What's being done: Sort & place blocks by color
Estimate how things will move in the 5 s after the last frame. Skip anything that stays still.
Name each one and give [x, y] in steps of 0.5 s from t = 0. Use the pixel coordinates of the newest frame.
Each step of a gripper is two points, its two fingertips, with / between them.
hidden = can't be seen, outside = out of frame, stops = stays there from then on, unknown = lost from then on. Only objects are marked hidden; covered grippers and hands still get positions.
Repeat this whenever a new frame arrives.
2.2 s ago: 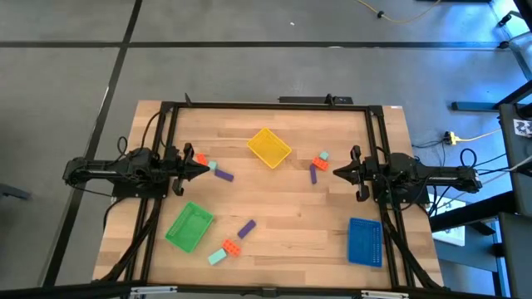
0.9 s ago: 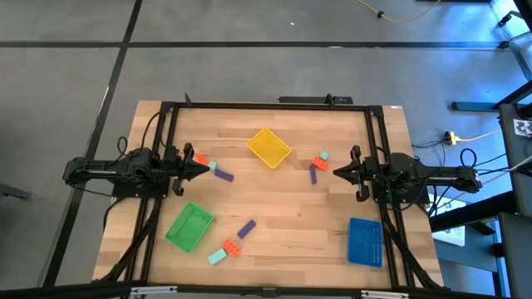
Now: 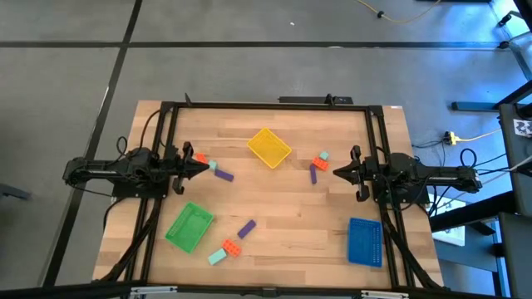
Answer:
robot's left gripper: [209, 167]/[209, 167] [197, 146]/[197, 146] [219, 157]/[219, 157] [235, 155]/[235, 155] [236, 154]/[237, 160] [238, 158]/[237, 169] [240, 162]/[238, 172] [242, 172]/[238, 181] [229, 175]/[225, 183] stops

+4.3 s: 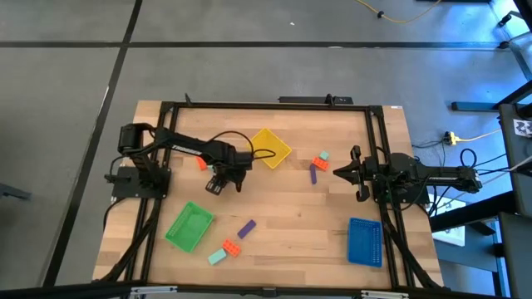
purple block: hidden hidden hidden hidden [247, 149] [259, 140] [259, 142] [257, 141] [252, 143] stops
robot's left gripper: [228, 174]/[223, 182] [227, 175]/[223, 183] [226, 177]/[224, 181] [232, 174]/[231, 176] [252, 145]/[253, 147] [263, 139]/[263, 142] [263, 139]/[263, 142] [263, 135]/[263, 137] [254, 141]/[254, 143] stops
robot's right gripper: [334, 173]/[333, 172] [334, 173]/[333, 172] [334, 173]/[333, 172] [334, 173]/[333, 172] [334, 173]/[333, 172] [333, 173]/[333, 172] [333, 173]/[333, 172] [338, 170]/[338, 168] [364, 144]/[363, 143] [319, 140]/[318, 140] [291, 150]/[291, 148]

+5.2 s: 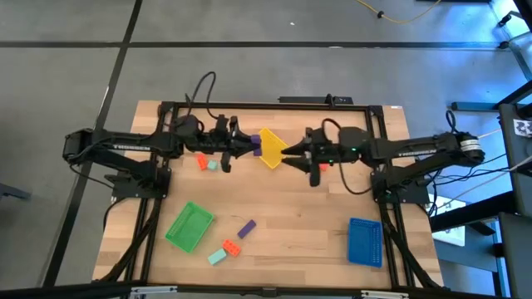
purple block: [256, 145] [271, 151] [274, 151] [276, 152] [298, 149] [306, 145] [290, 138] [274, 141] [269, 148] [267, 152] [266, 154]
robot's left gripper: [262, 144]/[262, 146] [279, 149]/[278, 152] [279, 148]/[279, 151] [277, 145]/[277, 151] [245, 136]/[245, 146] [235, 136]/[235, 146] stops
robot's right gripper: [281, 161]/[281, 153] [269, 169]/[270, 153] [269, 162]/[269, 155] [270, 161]/[270, 158] [294, 155]/[295, 151] [301, 150]/[301, 147] [289, 144]/[289, 142] [270, 147]/[272, 145] [269, 154]/[272, 153] [267, 155]/[273, 152] [267, 151]/[272, 148]

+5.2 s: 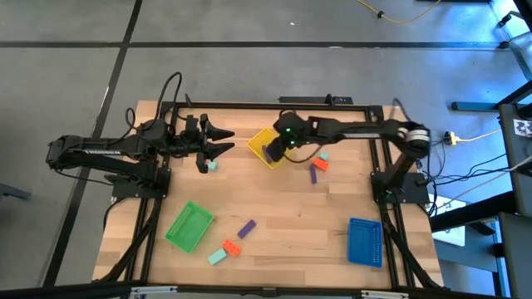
robot's right gripper: [269, 147]/[274, 142] [288, 157]/[290, 150] [299, 155]/[299, 148] [298, 155]/[298, 149] [312, 168]/[319, 164] [312, 175]/[320, 174] [309, 177]/[316, 176] [309, 179]/[317, 177] [307, 179]/[315, 177] [309, 179]/[313, 179] [304, 188]/[306, 186]

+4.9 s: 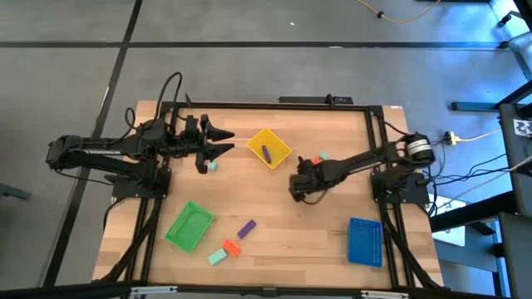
purple block: hidden [272, 171] [269, 167] [269, 167] [267, 163] [267, 164] [267, 163] [266, 162] [262, 159] [254, 154] [250, 153]
robot's left gripper: [235, 135]/[234, 145] [235, 141]/[234, 150] [235, 141]/[234, 150] [241, 144]/[239, 154] [257, 150]/[257, 160] [264, 155]/[262, 166] [267, 157]/[266, 169] [269, 156]/[268, 163] [268, 155]/[268, 157] [250, 144]/[250, 146] [249, 147]/[249, 149]
robot's right gripper: [307, 185]/[309, 184] [273, 181]/[274, 178] [268, 173]/[268, 170] [267, 171]/[267, 168] [264, 168]/[265, 165] [264, 168]/[264, 165] [264, 167]/[265, 164] [264, 167]/[265, 164] [264, 170]/[265, 163] [282, 160]/[285, 147] [291, 157]/[294, 144]

